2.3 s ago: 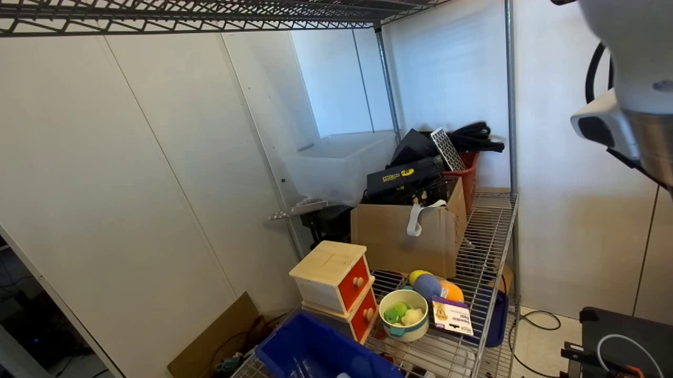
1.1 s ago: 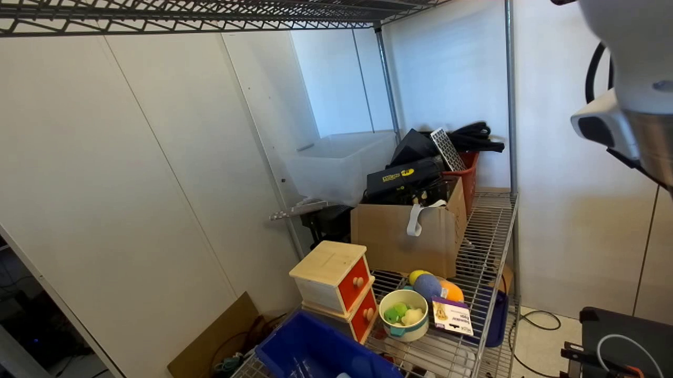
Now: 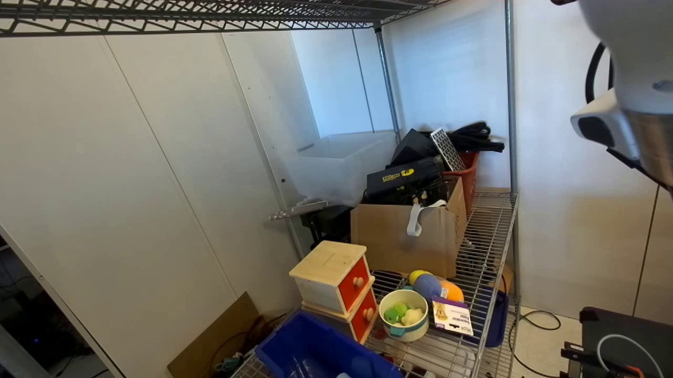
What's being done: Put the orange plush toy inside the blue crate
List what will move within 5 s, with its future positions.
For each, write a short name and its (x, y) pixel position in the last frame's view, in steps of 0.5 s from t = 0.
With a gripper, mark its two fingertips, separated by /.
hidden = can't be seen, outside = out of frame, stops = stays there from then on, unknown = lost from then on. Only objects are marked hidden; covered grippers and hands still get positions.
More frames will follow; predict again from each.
gripper: outside outside outside outside outside outside outside outside outside outside (632, 264)/(621, 339)

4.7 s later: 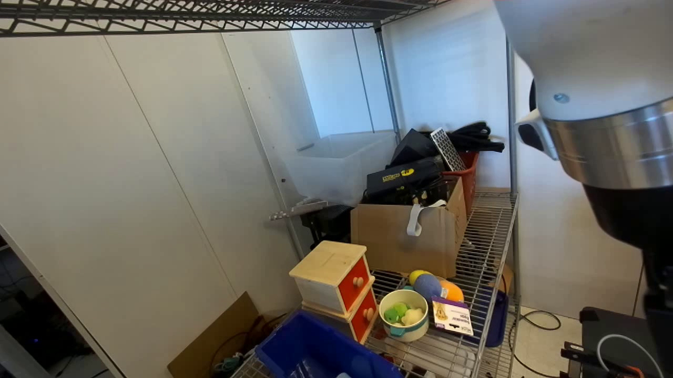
gripper: outside (615, 261)/(601, 330) (586, 267)/(579, 330) (581, 266)/(578, 329) (583, 266)/(585, 329) (588, 266)/(593, 330) (564, 261)/(560, 321) (524, 256)/(514, 310) (532, 259)/(527, 313) (538, 258)/(532, 311) (548, 262)/(540, 315)

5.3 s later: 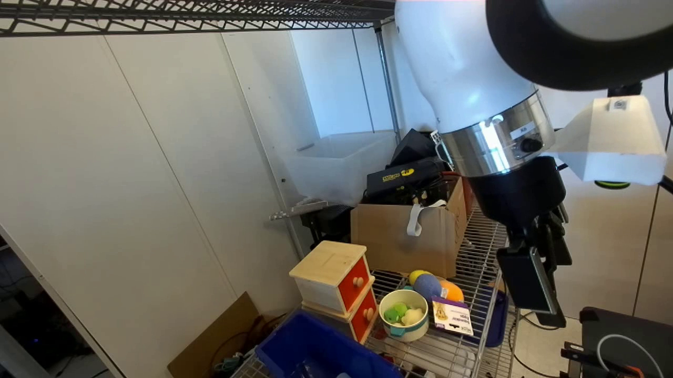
gripper: (561, 266)/(553, 321) (579, 269)/(576, 328) (579, 261)/(581, 320) (578, 259)/(581, 319) (586, 259)/(593, 319) (588, 259)/(595, 320) (588, 259)/(595, 320) (563, 260)/(578, 317) (532, 262)/(555, 315) (519, 272)/(537, 323) (492, 276)/(504, 326)

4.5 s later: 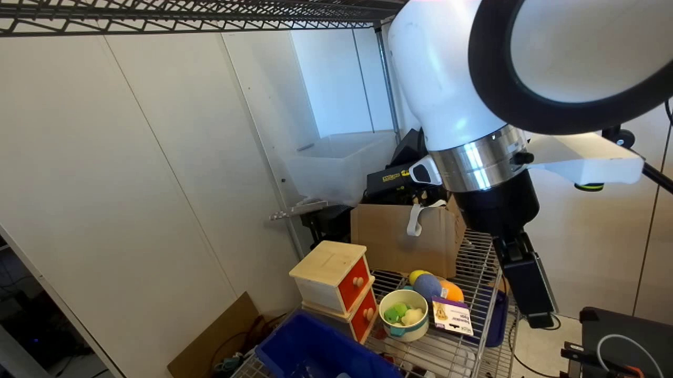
gripper: (520, 271)/(539, 322) (492, 275)/(504, 325) (504, 283)/(516, 333) (499, 281)/(508, 331) (454, 276)/(446, 318) (438, 267)/(424, 301) (433, 255)/(416, 282) (433, 262)/(418, 288) (434, 263)/(418, 289) (427, 269)/(409, 293) (429, 273)/(408, 294)

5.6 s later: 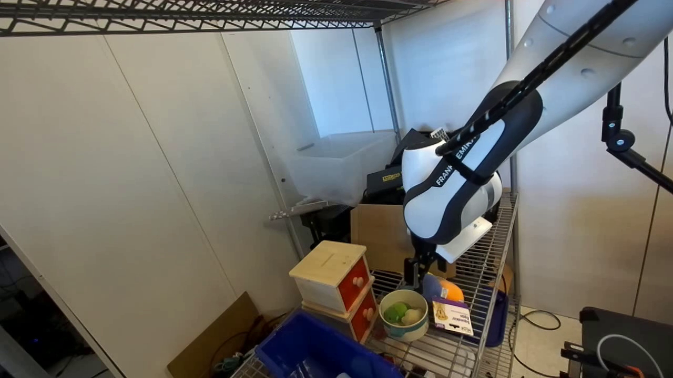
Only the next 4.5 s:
pack of orange, blue and yellow plush eggs with card label: (441, 298) (441, 298) (441, 298) (441, 298) (442, 299) (443, 299) (439, 293) (426, 283) (414, 272) (415, 276)
gripper: (441, 272)/(420, 292) (444, 269)/(422, 288) (444, 275)/(422, 293) (441, 277)/(419, 295) (442, 280)/(419, 298) (440, 288)/(428, 297) (435, 285)/(431, 288) (420, 272)/(416, 275) (406, 257)/(401, 259) (408, 258)/(403, 261)

